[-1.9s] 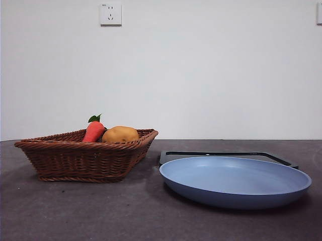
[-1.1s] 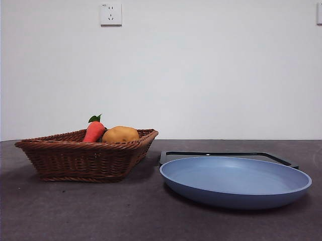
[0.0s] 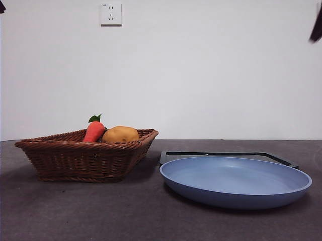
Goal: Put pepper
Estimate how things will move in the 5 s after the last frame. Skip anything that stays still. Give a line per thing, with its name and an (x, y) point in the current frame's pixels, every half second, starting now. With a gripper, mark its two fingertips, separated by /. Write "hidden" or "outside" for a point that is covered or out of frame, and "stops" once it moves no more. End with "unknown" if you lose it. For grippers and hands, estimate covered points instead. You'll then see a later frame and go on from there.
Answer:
blue plate: (235, 182) (235, 182) (234, 183) (245, 112) (259, 26) (259, 23) (259, 24) (246, 94) (214, 119) (211, 123) (217, 121)
green pepper: hidden hidden hidden hidden hidden hidden (102, 141) (118, 62) (170, 83) (191, 108) (203, 113)
left gripper: outside outside outside (20, 59)/(49, 39) (85, 141)/(112, 141) (87, 154)/(106, 155) (91, 147)/(107, 150) (108, 64)/(128, 65) (160, 85)/(183, 87) (173, 110)/(202, 109) outside
right gripper: (311, 42)/(321, 48) (279, 156)/(309, 164) (280, 178)/(288, 181) (294, 101)/(299, 105) outside outside outside (297, 103)/(302, 107) (271, 112)/(277, 116) (269, 114)/(275, 118) (273, 113)/(279, 117)

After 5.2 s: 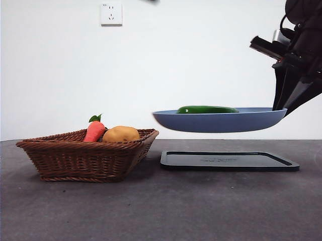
blue plate: (219, 119) (219, 138) (222, 150) (222, 153) stops
green pepper: (207, 112) (212, 134) (215, 147) (215, 149) stops
right gripper: (274, 112)/(280, 117) (261, 135)/(265, 140) (262, 147)/(266, 151) (261, 142)/(273, 147) (273, 56)/(288, 65) outside outside outside outside outside outside

